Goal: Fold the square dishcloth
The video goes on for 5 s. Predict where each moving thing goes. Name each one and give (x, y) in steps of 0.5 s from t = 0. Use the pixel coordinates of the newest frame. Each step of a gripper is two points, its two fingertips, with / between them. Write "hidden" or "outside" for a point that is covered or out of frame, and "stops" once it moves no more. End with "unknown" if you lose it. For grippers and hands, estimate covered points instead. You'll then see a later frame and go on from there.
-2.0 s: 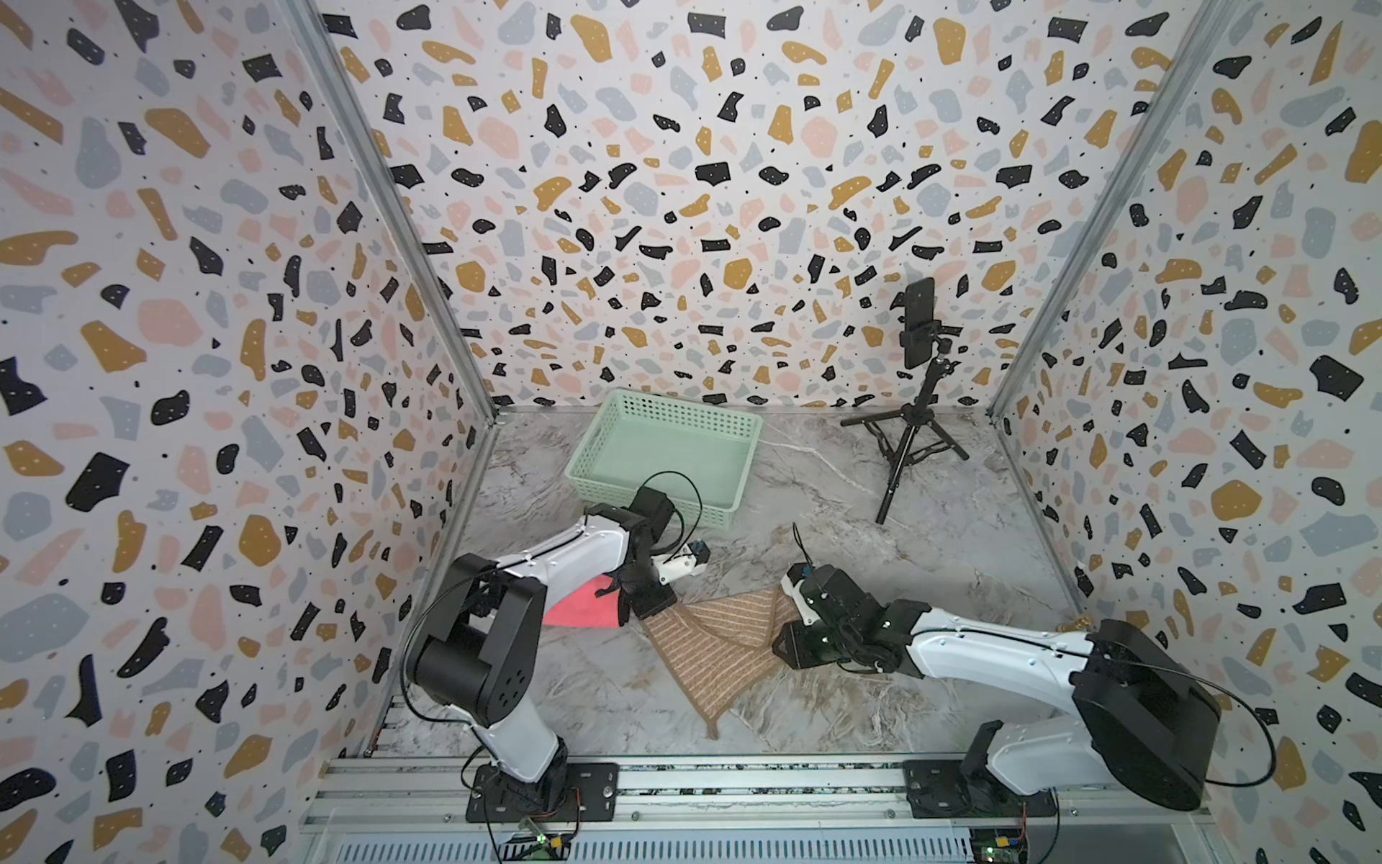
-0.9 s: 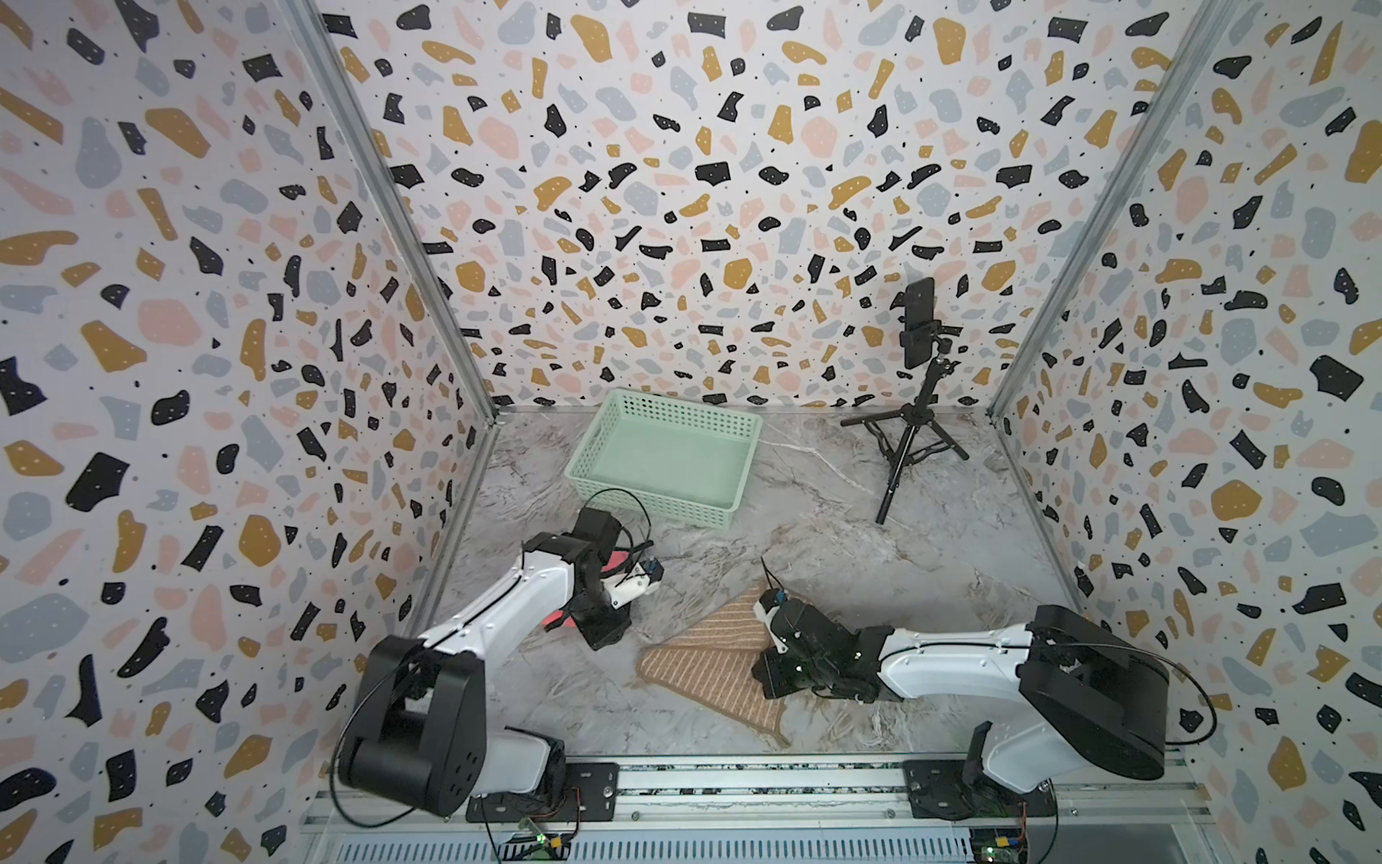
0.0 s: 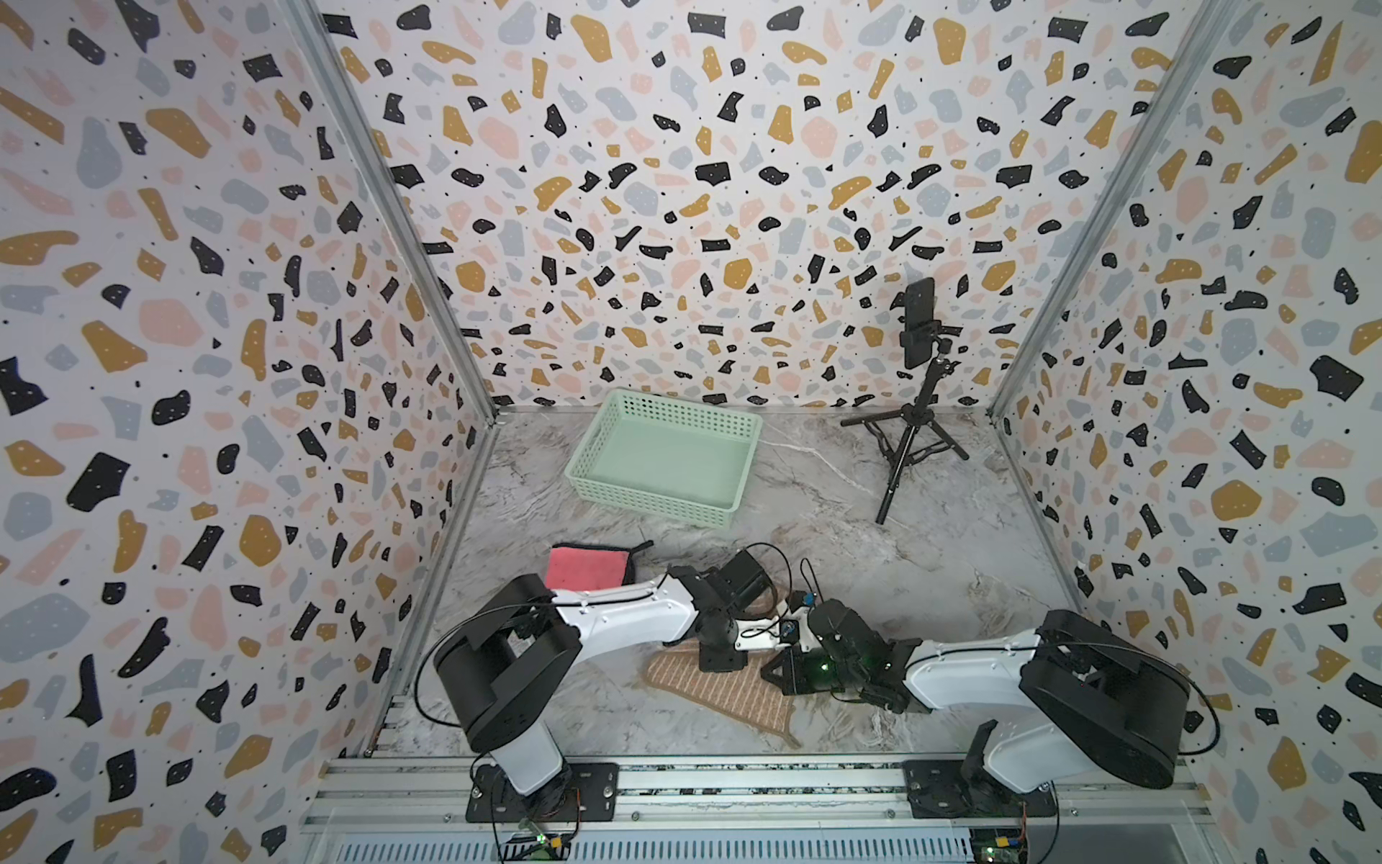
brown striped dishcloth: (723, 667) (728, 657) (708, 646) (689, 635) (695, 633) (749, 646) (749, 646) (749, 646) (749, 646) stops
robot's left gripper: (737, 641)/(737, 663) (725, 617)/(725, 618) (672, 604)/(672, 606) (672, 608)/(674, 612) (660, 601)/(662, 604) (639, 573)/(659, 601) (685, 643)/(687, 671) (668, 705)/(661, 733) (676, 708)/(671, 722) (673, 709)/(672, 710) (654, 706)/(653, 707)
robot's right gripper: (764, 673)/(765, 673) (776, 672)/(776, 672) (793, 675)/(793, 675) (728, 632)/(728, 632) (746, 640)/(747, 640) (808, 674)/(808, 673) (796, 625)/(796, 625) (811, 674)/(841, 662) (837, 732)/(862, 717) (847, 723)/(847, 723) (846, 707)/(846, 707)

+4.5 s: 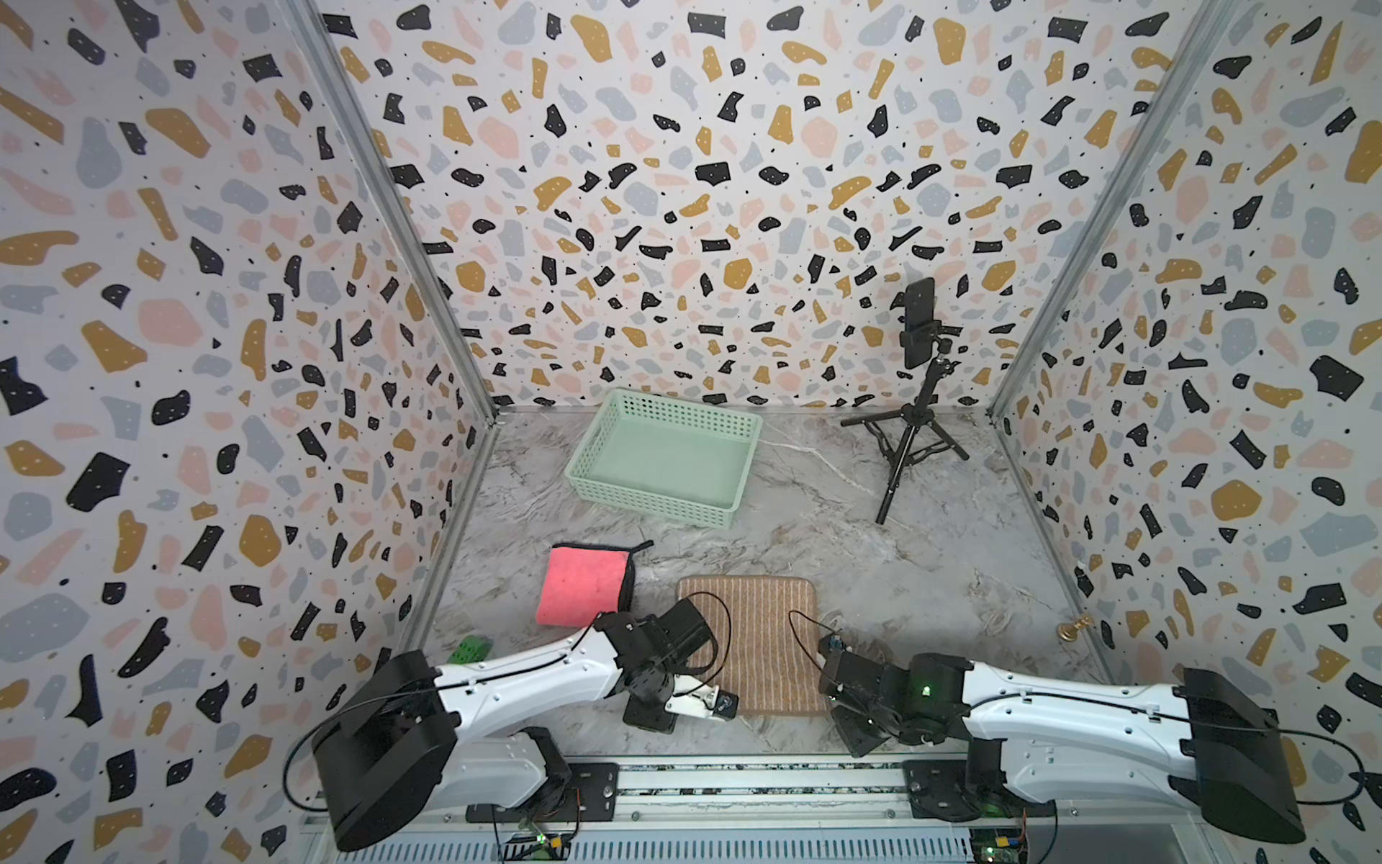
robot's left gripper: (673, 709)/(672, 710) (654, 706)/(653, 707) (647, 707)/(647, 708) (647, 700)/(647, 701) (647, 680)/(647, 681) (658, 632)/(658, 633) (642, 665)/(642, 666) (671, 667)/(668, 680) (692, 723)/(680, 752) (706, 735)/(699, 751) (681, 717)/(681, 718)
robot's right gripper: (847, 723)/(847, 723) (846, 707)/(846, 707) (805, 751)/(827, 728) (811, 736)/(811, 736) (812, 706)/(813, 706) (806, 670)/(806, 669) (825, 688)/(825, 688) (807, 657)/(807, 657) (814, 660)/(814, 660) (817, 663)/(817, 663) (826, 666)/(826, 666)

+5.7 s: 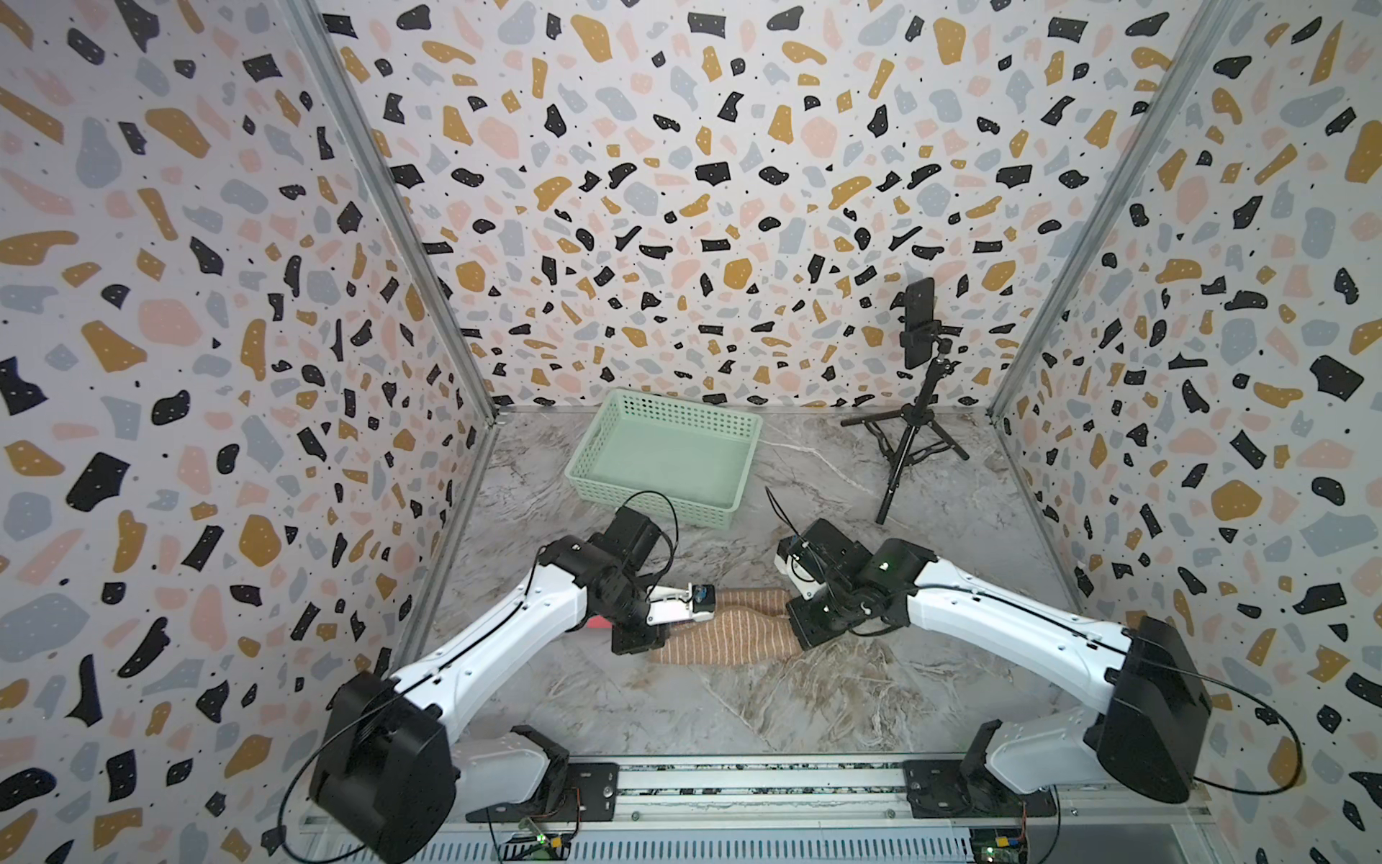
brown striped dishcloth: (728, 626) (719, 616) (714, 609) (711, 607) (715, 610) (727, 616) (729, 617) (728, 620) (728, 631) (754, 648) (754, 648)
robot's left gripper: (665, 635)/(665, 636) (662, 600)/(662, 601) (653, 590)/(653, 592) (646, 568)/(652, 592) (645, 564)/(652, 586) (666, 545)/(676, 572) (660, 591)/(666, 611) (652, 577)/(658, 598) (665, 565)/(671, 586) (714, 548)/(719, 576) (687, 564)/(694, 585)
robot's right gripper: (795, 631)/(796, 631) (793, 606)/(793, 606) (787, 586)/(804, 579) (747, 568)/(764, 563) (752, 609)/(760, 607) (776, 622)/(790, 620) (765, 660)/(766, 659) (766, 608)/(770, 608) (778, 652)/(778, 652) (787, 671)/(789, 671) (724, 605)/(725, 605)

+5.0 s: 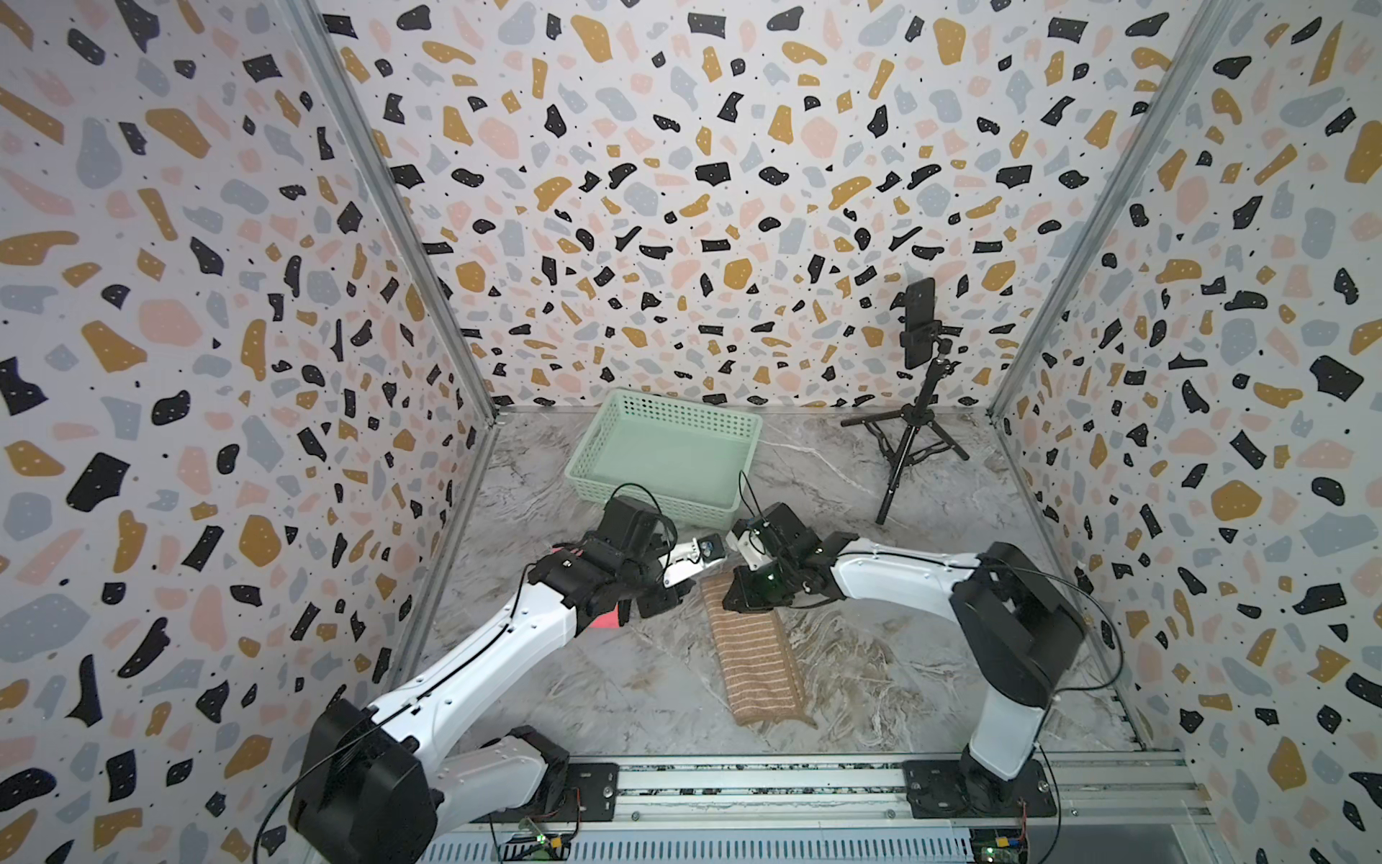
brown striped dishcloth: (754, 648) (759, 643) (760, 642) (760, 642) (760, 642) (760, 645) (759, 666) (752, 688) (752, 662) (755, 639) (757, 635)
robot's left gripper: (687, 564)/(694, 585) (726, 677)/(721, 702) (738, 696)/(729, 721) (745, 679)/(732, 709) (747, 684)/(735, 711) (742, 705)/(742, 706) (727, 711)/(726, 712) (714, 712)/(705, 729) (725, 710)/(705, 747) (747, 689)/(730, 722) (761, 698)/(746, 732)
robot's right gripper: (724, 605)/(725, 605) (743, 596)/(743, 596) (743, 596)/(743, 596) (743, 596)/(743, 596) (743, 596)/(743, 596) (743, 596)/(744, 596) (743, 622)/(743, 622) (748, 672)/(748, 672) (754, 644)/(754, 644) (760, 622)/(760, 622) (760, 621)/(761, 622)

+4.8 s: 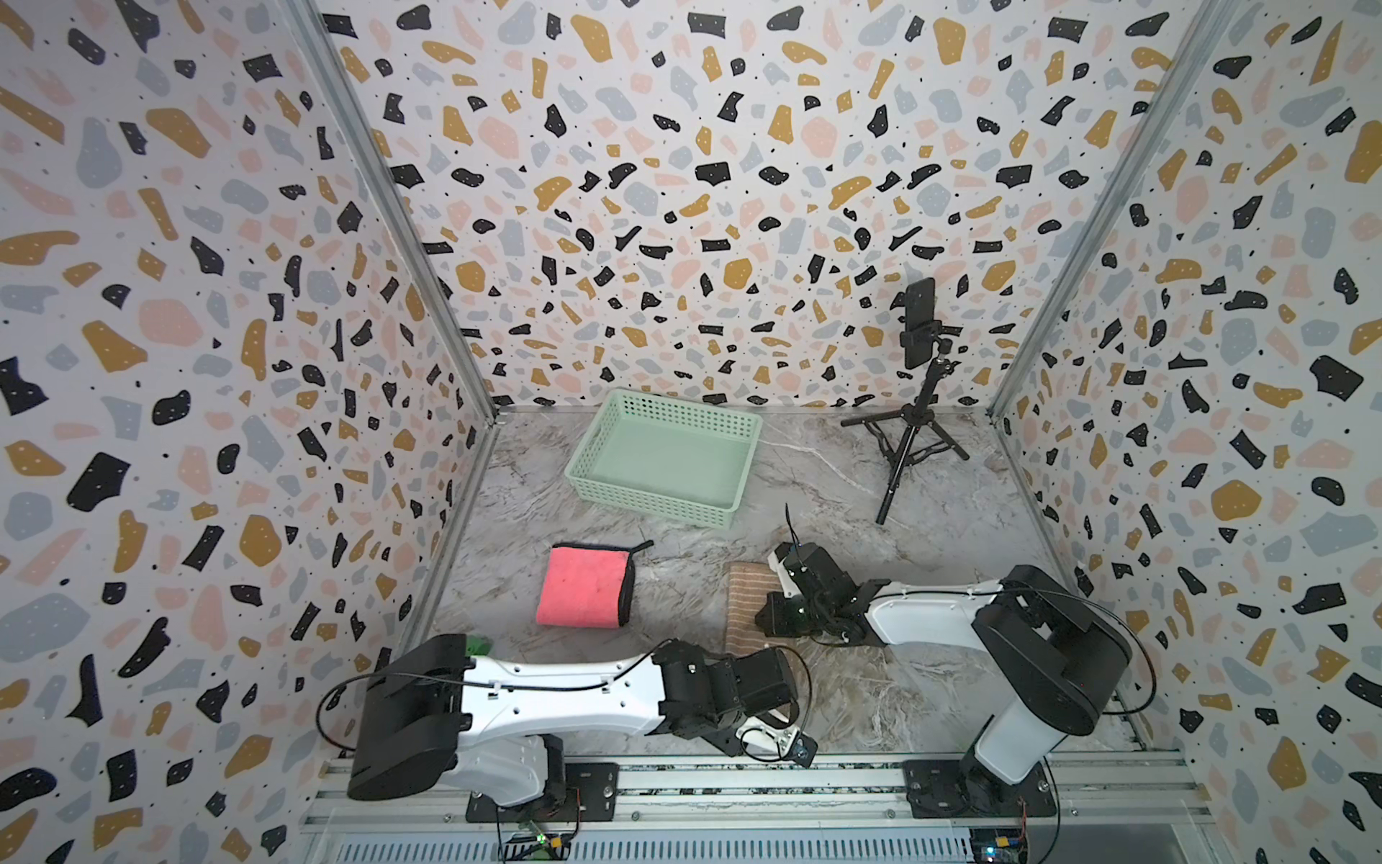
brown striped dishcloth: (756, 635) (758, 635) (756, 639) (738, 648) (736, 642) (729, 640) (727, 647) (733, 633) stops
robot's left gripper: (760, 688)/(743, 724) (766, 695)/(755, 720) (758, 704)/(758, 706) (732, 716)/(731, 717) (716, 711)/(715, 713) (740, 656)/(739, 657) (731, 627)/(730, 628) (760, 578)/(749, 618) (727, 577)/(725, 597) (730, 603)/(730, 606) (723, 595)/(723, 596)
robot's right gripper: (761, 621)/(761, 621) (760, 621)/(761, 621) (769, 627)/(769, 627) (756, 687)/(756, 687) (757, 627)/(757, 627) (741, 633)/(741, 633) (747, 640)/(748, 640) (783, 614)/(784, 615) (790, 623)/(790, 623) (769, 624)/(776, 627) (757, 601)/(759, 602)

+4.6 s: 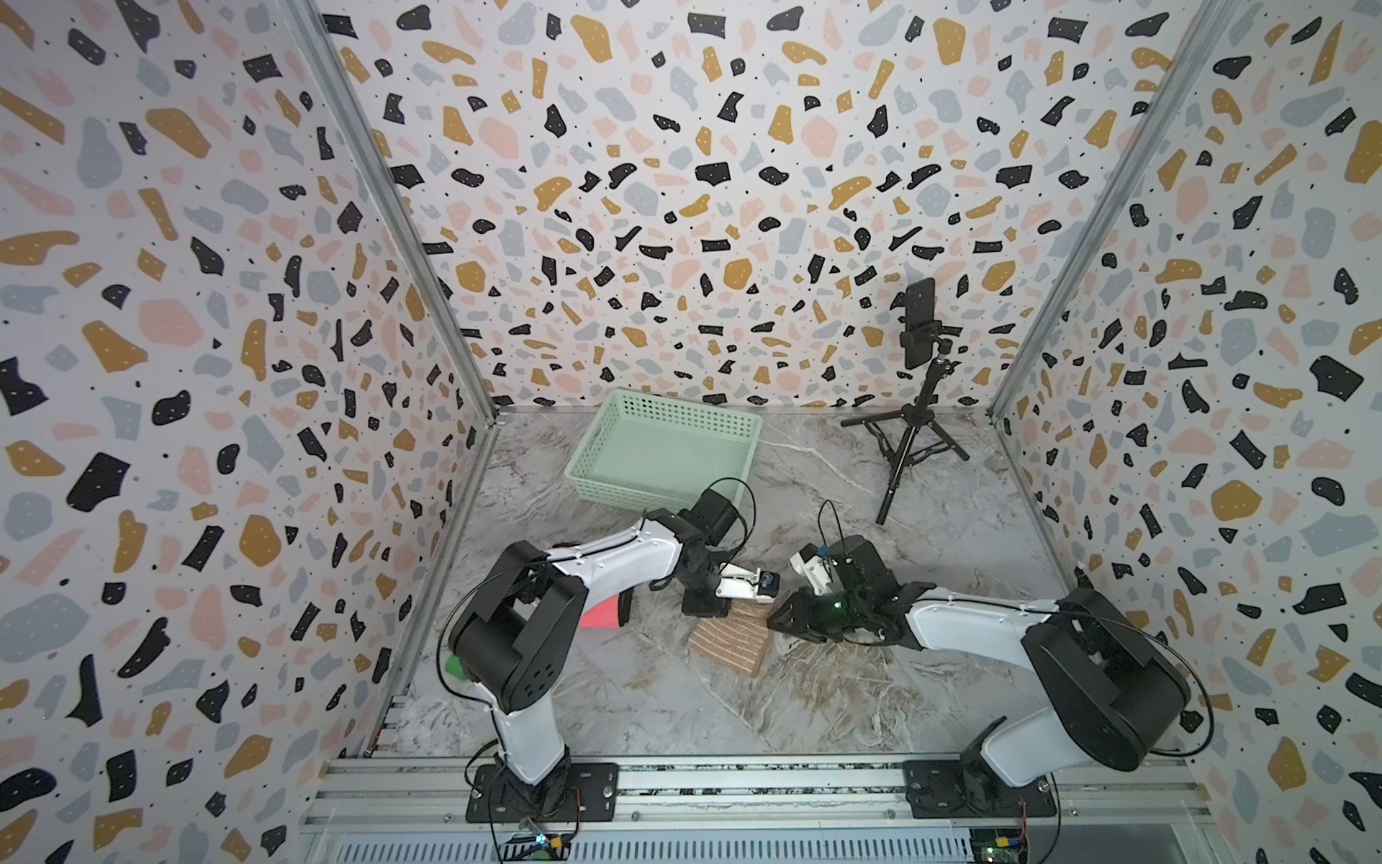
brown striped dishcloth: (734, 631) (734, 626) (734, 621) (734, 620) (734, 617) (734, 613) (734, 613) (734, 611) stops
robot's left gripper: (728, 605)/(728, 606) (721, 594)/(721, 595) (713, 576)/(713, 577) (710, 560)/(711, 565) (721, 598)/(721, 599) (713, 586)/(713, 587) (713, 587)/(713, 588) (696, 557)/(701, 566) (651, 539)/(662, 554) (613, 541)/(642, 573) (609, 542)/(640, 575)
robot's right gripper: (767, 624)/(774, 626) (759, 598)/(760, 599) (770, 599)/(771, 599) (780, 587)/(780, 587) (760, 619)/(760, 619) (765, 601)/(765, 601) (753, 639)/(753, 639) (739, 624)/(739, 624) (723, 611)/(724, 611) (706, 603)/(706, 603) (714, 571)/(715, 572)

